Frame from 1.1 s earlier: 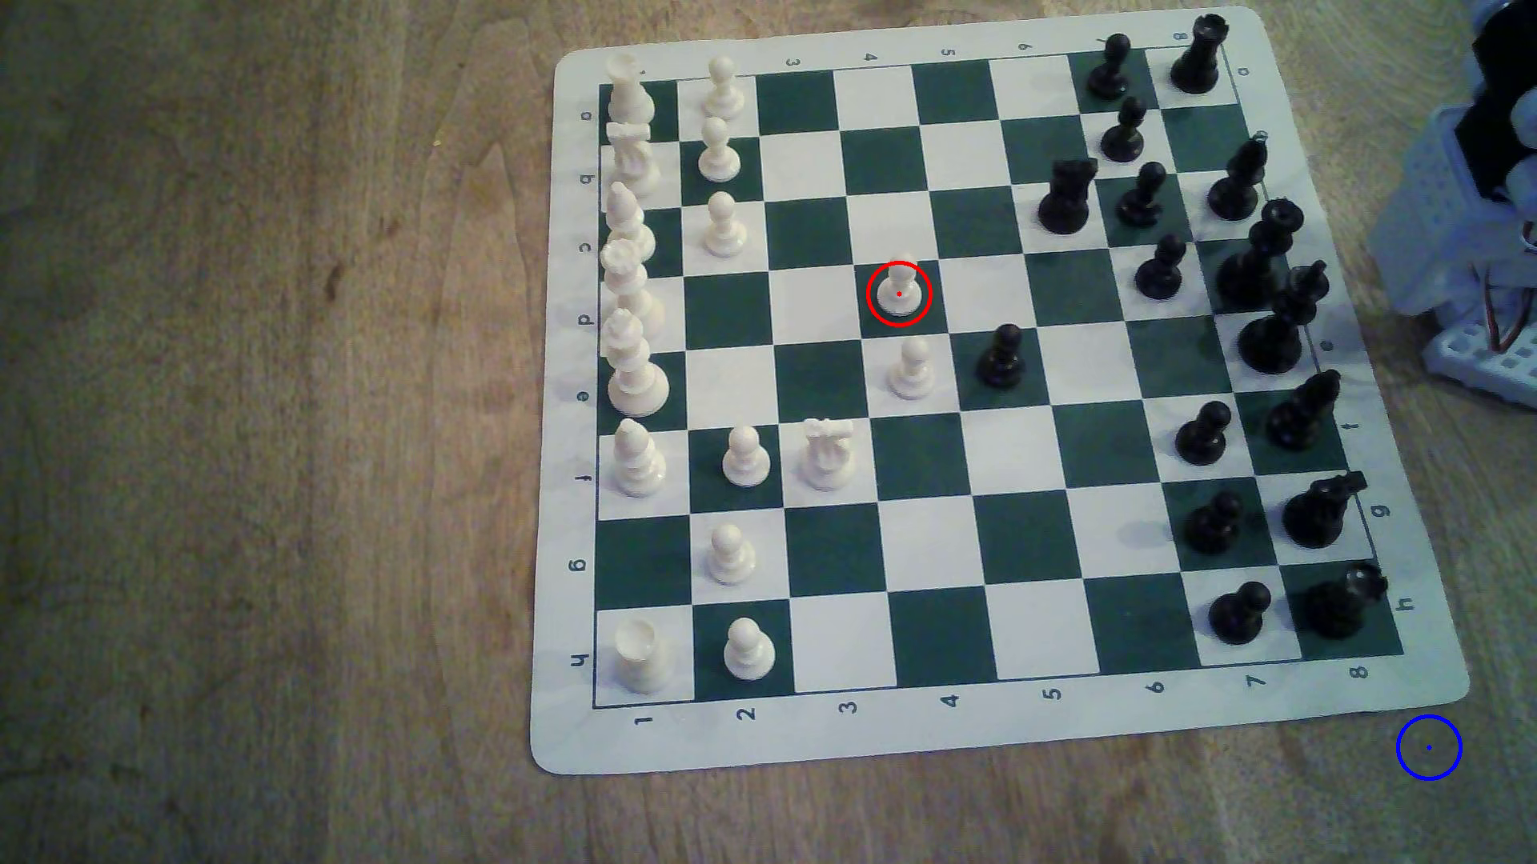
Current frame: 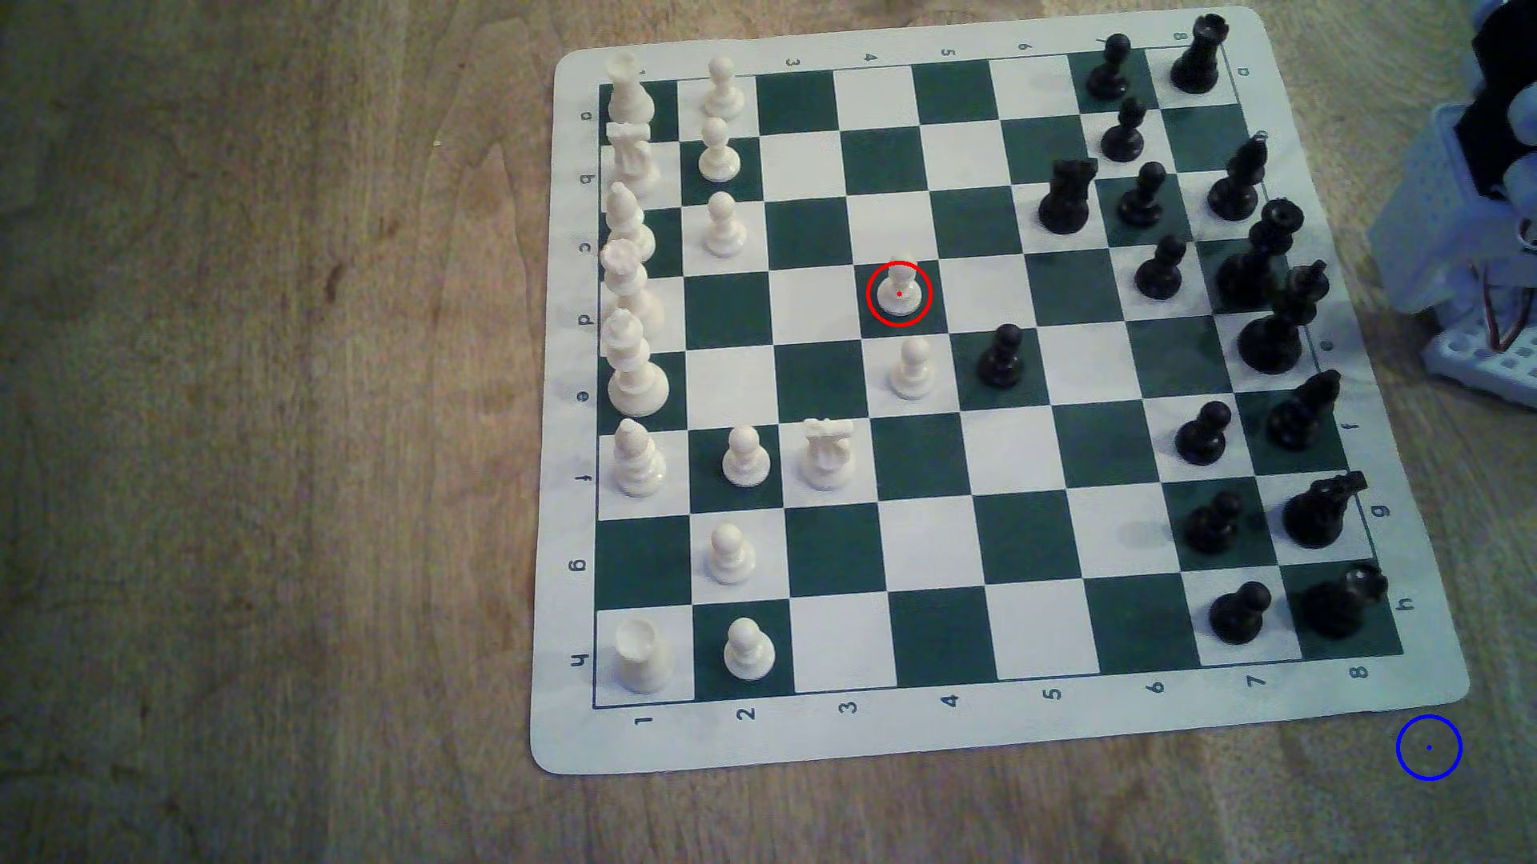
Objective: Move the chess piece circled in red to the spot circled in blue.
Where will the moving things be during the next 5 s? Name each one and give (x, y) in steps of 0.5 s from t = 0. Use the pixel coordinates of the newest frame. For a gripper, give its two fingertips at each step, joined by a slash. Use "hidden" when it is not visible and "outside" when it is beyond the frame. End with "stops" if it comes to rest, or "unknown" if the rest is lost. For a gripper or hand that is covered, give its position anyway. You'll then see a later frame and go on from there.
gripper: outside outside outside (1032, 138)/(1035, 156) (1089, 157)/(1092, 165) (1048, 241)/(1057, 274) (973, 241)/(976, 265) (918, 255)/(922, 296) (897, 254)/(899, 293) (892, 266)/(893, 296) (881, 265)/(882, 277)

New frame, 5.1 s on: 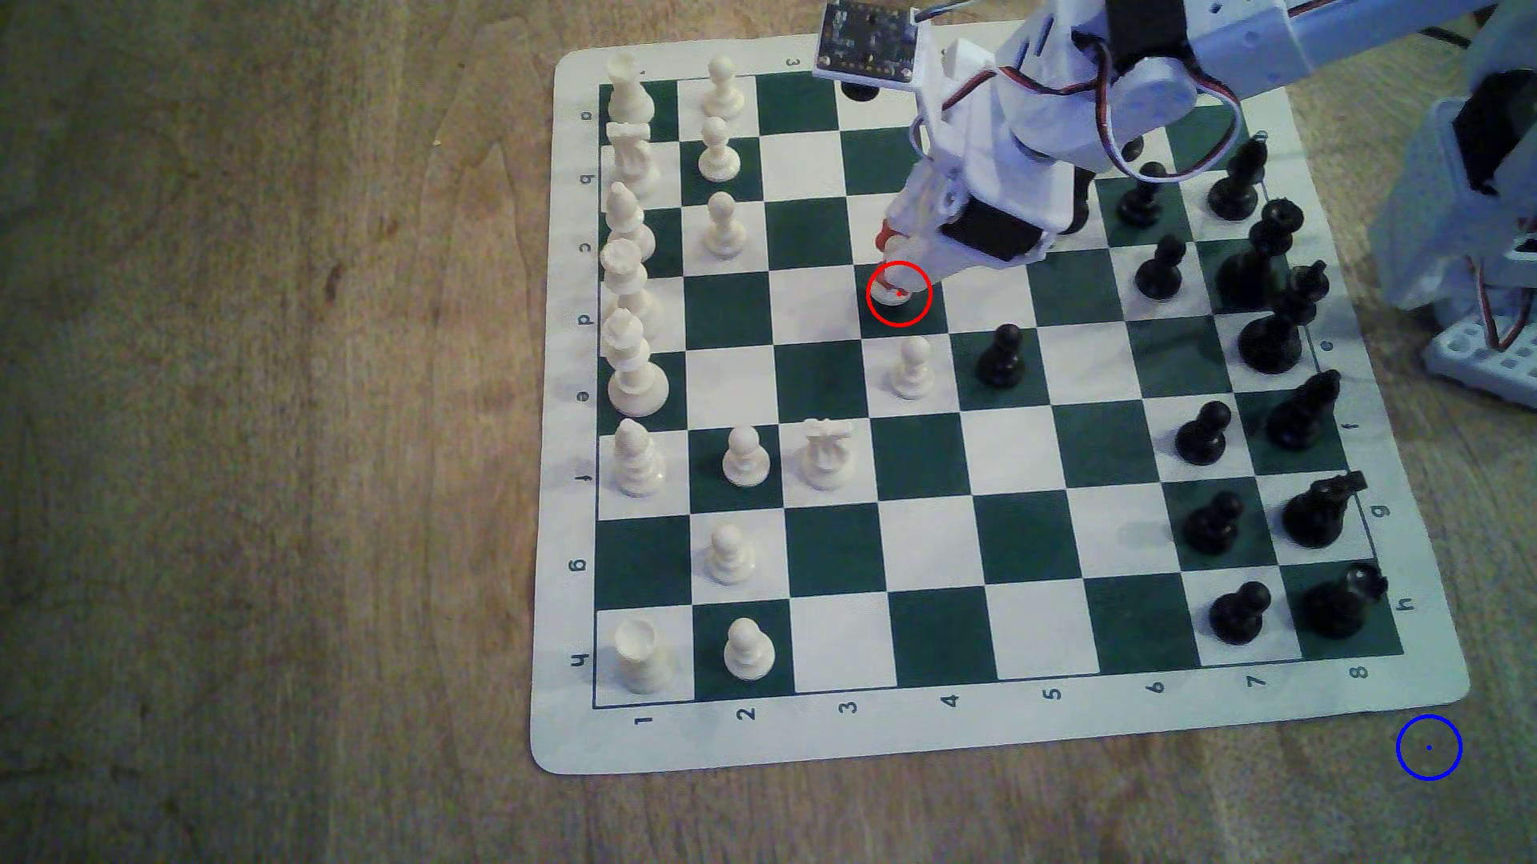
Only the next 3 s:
white pawn: (898, 276) (943, 233) (1179, 275) (1333, 449) (1380, 591) (1384, 685) (1372, 745)
gripper: (879, 264)/(879, 276) (924, 221)/(925, 233) (1153, 253)/(1161, 267) (1305, 430)/(1317, 444) (1331, 589)/(1346, 602) (1376, 696)/(1391, 708) (1361, 751)/(1376, 763)

